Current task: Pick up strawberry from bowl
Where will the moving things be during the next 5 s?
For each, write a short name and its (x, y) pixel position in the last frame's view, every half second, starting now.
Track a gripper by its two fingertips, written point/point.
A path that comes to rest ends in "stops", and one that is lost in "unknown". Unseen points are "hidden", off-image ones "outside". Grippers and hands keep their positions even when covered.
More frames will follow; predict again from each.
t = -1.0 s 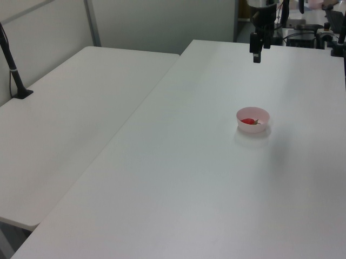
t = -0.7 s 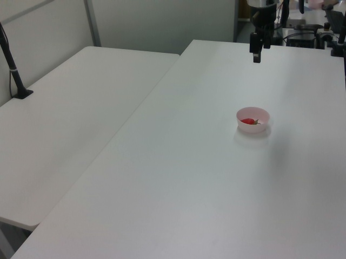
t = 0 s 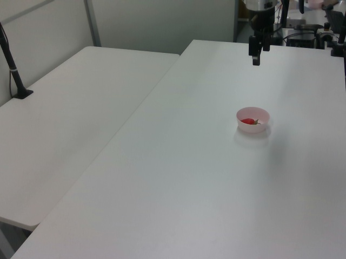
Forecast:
red strawberry: (249, 122) (249, 122) (249, 122) (249, 122) (249, 121) (251, 120) (251, 120) (251, 120) (253, 103) (248, 84) (249, 91)
gripper: (266, 52)/(257, 65) (262, 72)/(254, 83) (261, 100)/(249, 109) (257, 112)/(247, 120) (254, 118)/(246, 124) (256, 116)/(245, 125) (256, 117)/(245, 125) (255, 121)/(247, 127) (259, 101)/(253, 107) (252, 84)/(247, 89) (253, 88)/(247, 94)

